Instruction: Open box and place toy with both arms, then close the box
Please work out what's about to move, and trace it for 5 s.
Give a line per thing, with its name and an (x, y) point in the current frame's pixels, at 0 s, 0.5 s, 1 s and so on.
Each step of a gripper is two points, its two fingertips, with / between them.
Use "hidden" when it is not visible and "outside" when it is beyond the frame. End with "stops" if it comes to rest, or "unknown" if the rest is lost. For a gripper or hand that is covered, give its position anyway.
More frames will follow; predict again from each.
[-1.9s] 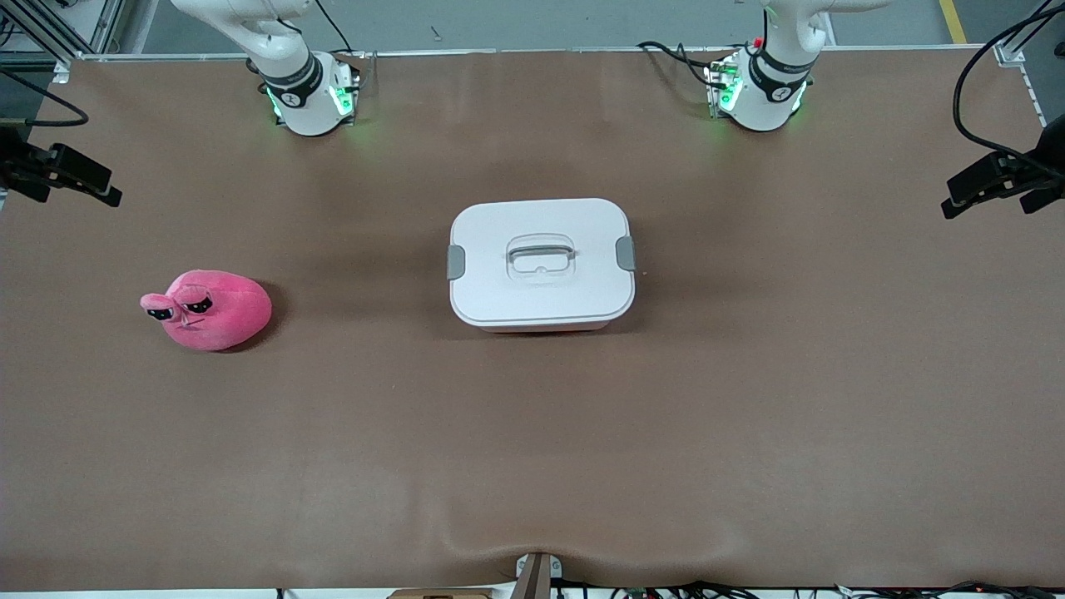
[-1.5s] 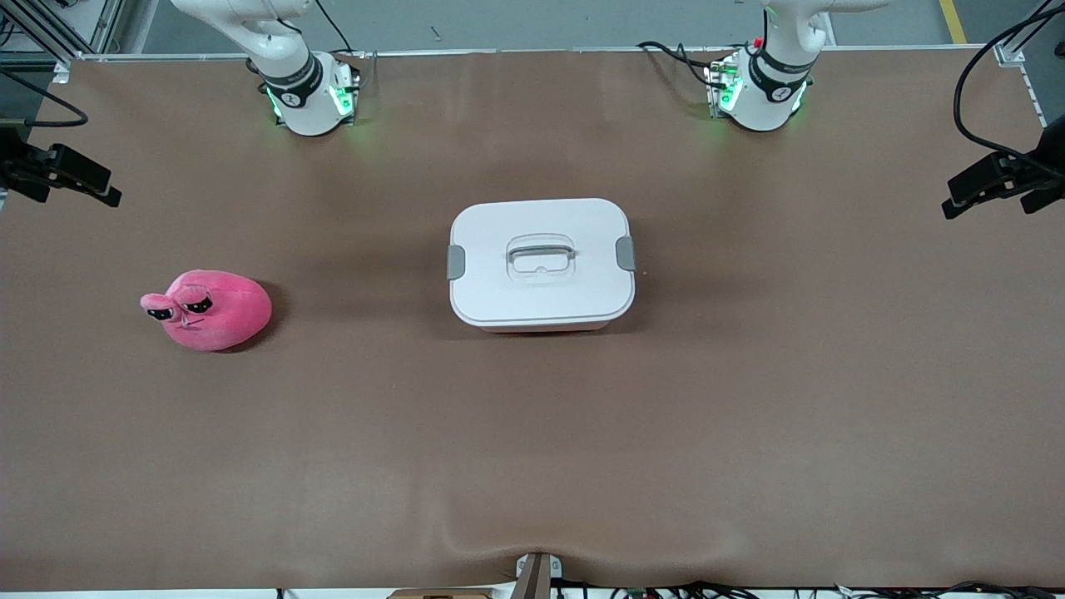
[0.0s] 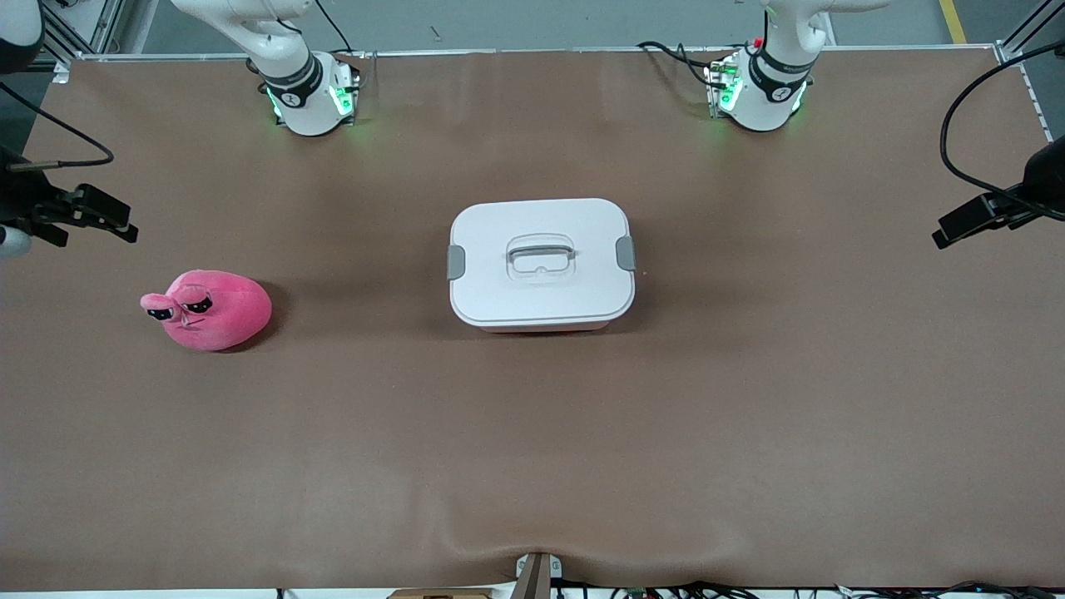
robot's left gripper: (939, 243)/(1004, 225) (902, 255)/(959, 227) (861, 265)/(913, 230) (818, 268)/(865, 229) (767, 277)/(806, 233) (727, 280)/(758, 231) (683, 280)/(705, 227) (637, 277)/(653, 224) (606, 276)/(616, 223) (578, 275)/(585, 224) (554, 273)/(557, 223)
robot's right gripper: (67, 240)/(132, 237) (86, 264)/(148, 248) (115, 284)/(170, 256) (135, 295)/(185, 265) (154, 310)/(197, 277) (171, 310)/(211, 277) (177, 309)/(214, 275) (184, 308)/(218, 273) (196, 297)/(215, 275) (202, 290)/(207, 284) (176, 307)/(181, 300)

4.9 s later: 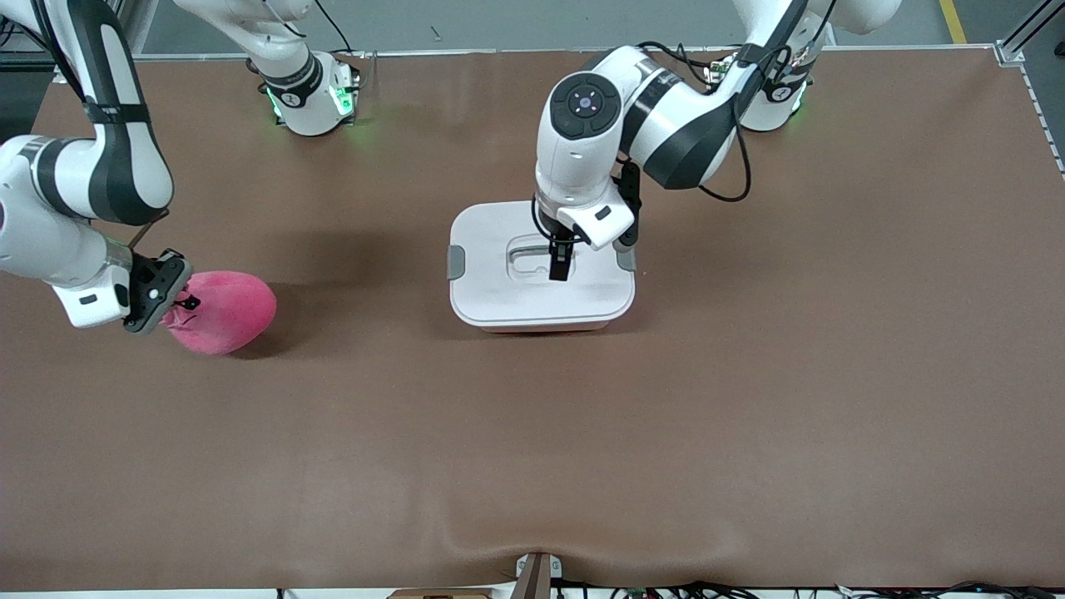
pink plush toy: (215, 313) (184, 339) (170, 354) (176, 357) (192, 362) (212, 364) (251, 363) (302, 352) (347, 323) (383, 290) (422, 251)
white box lid with grey handle: (541, 261) (541, 261) (541, 261) (541, 261) (541, 261) (541, 260) (542, 253) (552, 254) (585, 269) (636, 281) (692, 297)
robot's left gripper: (555, 273)/(559, 223) (548, 275)/(547, 227) (544, 269)/(541, 223) (540, 272)/(539, 232) (539, 262)/(538, 247) (539, 256)/(539, 253) (540, 251)/(540, 247) (548, 249)/(548, 245) (583, 267)/(583, 264) (636, 277)/(636, 273) (689, 292)/(688, 288)
robot's right gripper: (181, 304)/(186, 297) (147, 327)/(151, 319) (143, 339)/(146, 331) (149, 347)/(150, 339) (167, 352)/(166, 344) (185, 352)/(182, 345) (227, 349)/(223, 343) (289, 335)/(282, 329) (328, 305)/(322, 299) (372, 265)/(367, 260) (425, 221)/(420, 215)

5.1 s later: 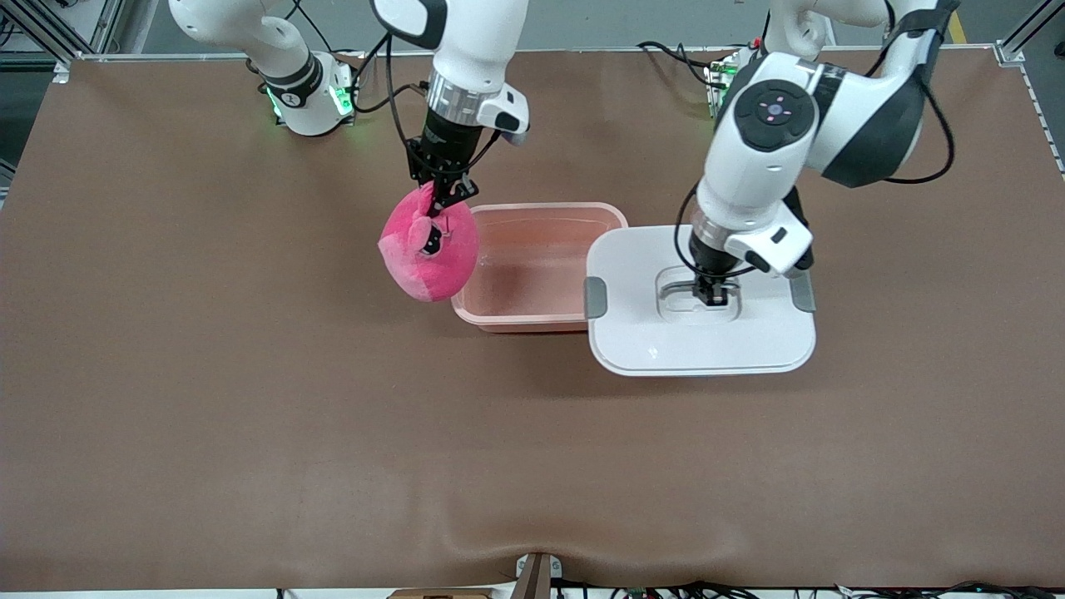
pink plush toy: (428, 245) (446, 239) (462, 234) (521, 262) (545, 272) (552, 274) stops
white box lid with grey handle: (701, 299) (745, 311) (782, 319) (805, 324) (806, 324) (805, 324) (798, 323) (766, 316) (729, 309) (683, 301) (641, 295)
robot's left gripper: (699, 294)/(698, 290) (744, 305)/(744, 301) (787, 316)/(787, 312) (807, 319)/(807, 315) (809, 319)/(809, 315) (808, 319)/(809, 315) (805, 318)/(805, 314) (766, 312)/(766, 308) (732, 303)/(732, 299) (684, 295)/(683, 291) (641, 289)/(641, 285)
robot's right gripper: (431, 216)/(425, 211) (451, 210)/(446, 205) (480, 204)/(474, 199) (506, 203)/(475, 175) (466, 218)/(447, 178) (392, 260)/(398, 215) (283, 292)/(315, 245) (180, 298)/(230, 256) (107, 279)/(165, 244) (89, 245)/(152, 222) (99, 228)/(161, 217)

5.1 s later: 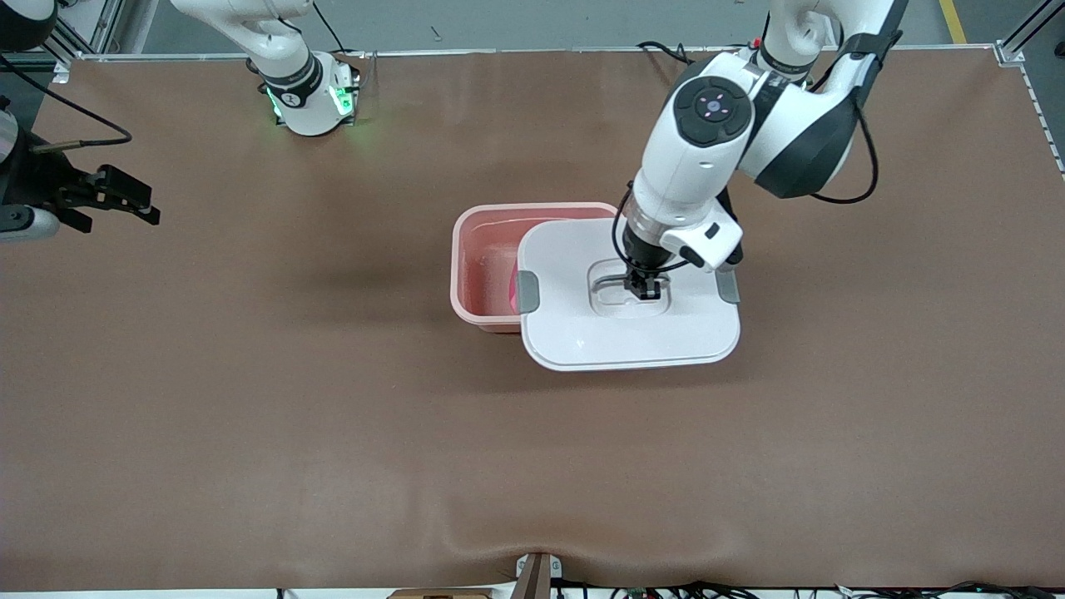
white box lid with grey handle: (629, 293) (597, 283) (573, 276) (550, 269) (544, 268) stops
robot's left gripper: (630, 287)/(629, 284) (595, 276)/(595, 272) (570, 269)/(569, 265) (550, 263)/(550, 260) (541, 263)/(541, 259) stops
robot's right gripper: (93, 226)/(156, 219) (80, 210)/(144, 208) (75, 201)/(138, 203) (60, 208)/(126, 210) (58, 222)/(124, 224) (57, 217)/(123, 220) stops

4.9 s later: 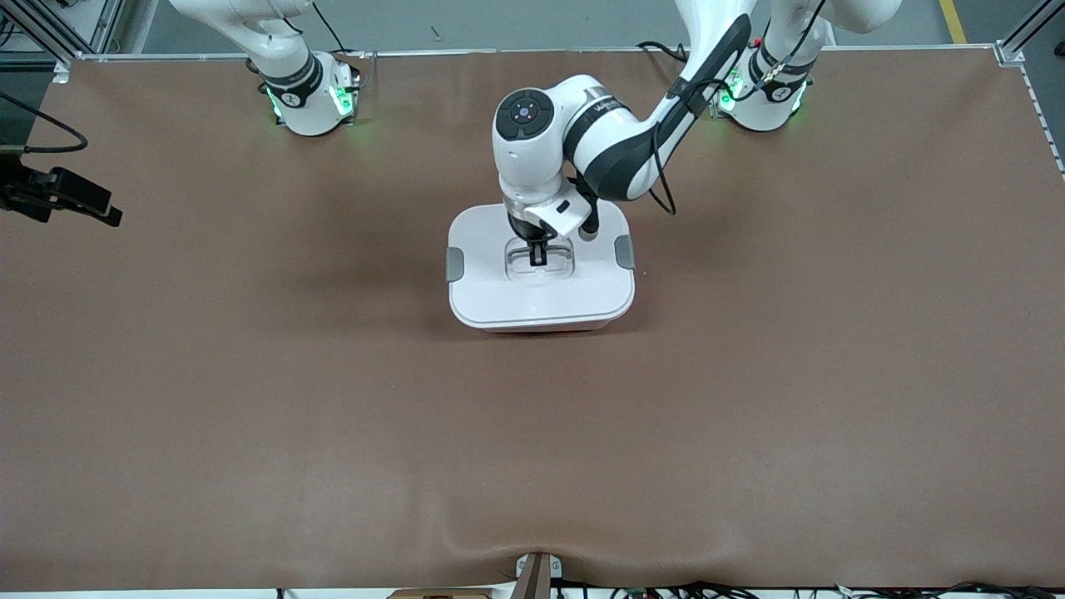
robot's left gripper: (537, 257)/(537, 254) (539, 258)/(539, 255) (539, 257)/(538, 254) (538, 254)/(539, 251) (539, 254)/(539, 250) (539, 265)/(541, 231) (539, 261)/(546, 218) (562, 273)/(573, 228) (631, 295)/(649, 246) (663, 302)/(684, 253) (713, 316)/(739, 267)

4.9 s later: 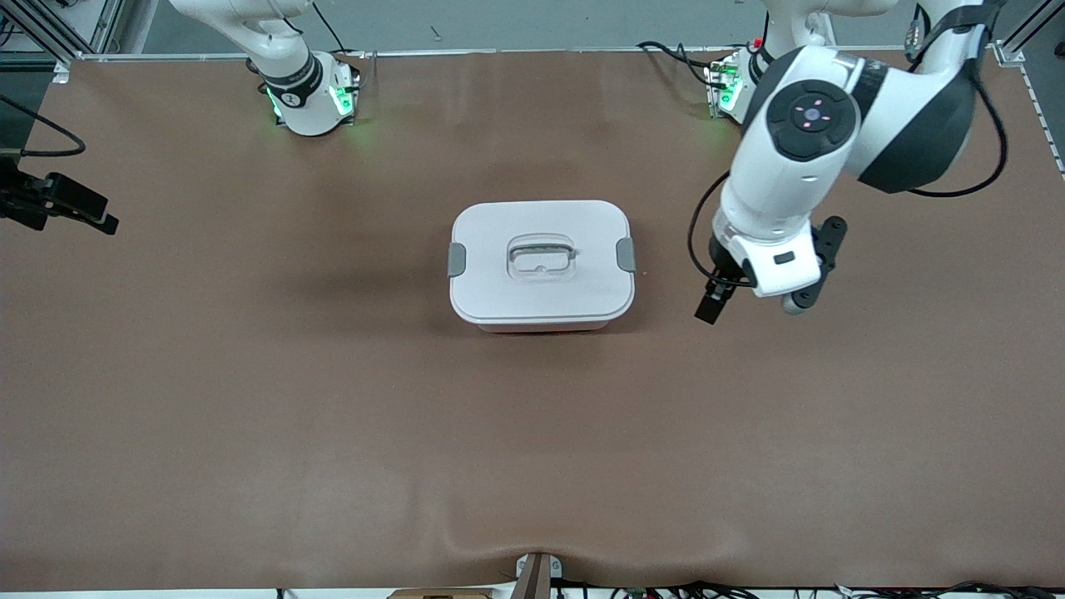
robot's left gripper: (707, 314)/(732, 265) (755, 309)/(792, 265) (821, 289)/(874, 254) (841, 271)/(900, 247) (875, 259)/(936, 246) (878, 234)/(943, 224) (879, 200)/(948, 192) (879, 201)/(949, 198) (918, 214)/(988, 208) stops

